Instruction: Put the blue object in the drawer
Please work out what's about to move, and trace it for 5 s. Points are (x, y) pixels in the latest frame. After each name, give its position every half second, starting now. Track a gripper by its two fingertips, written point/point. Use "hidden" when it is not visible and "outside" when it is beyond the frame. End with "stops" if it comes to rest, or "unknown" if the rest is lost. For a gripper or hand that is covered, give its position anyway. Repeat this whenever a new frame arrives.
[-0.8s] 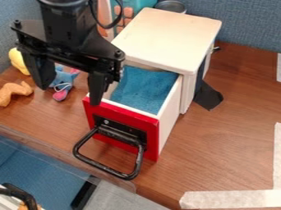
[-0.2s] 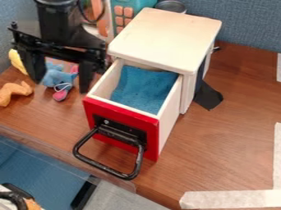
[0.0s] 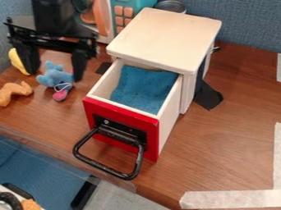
blue plush mouse: (59, 80) (59, 80) (59, 80) (59, 80) (59, 79) (59, 78) (58, 76) (70, 64) (100, 58) (137, 72) (135, 83)
black robot gripper: (33, 74)/(77, 81) (26, 62)/(67, 62) (22, 57)/(58, 49) (28, 71)/(58, 60) (34, 79)/(57, 67) (40, 77)/(57, 68) (45, 74)/(57, 68) (56, 60)/(68, 56) (85, 53)/(99, 49) (125, 65)/(138, 61) (116, 67)/(141, 62)

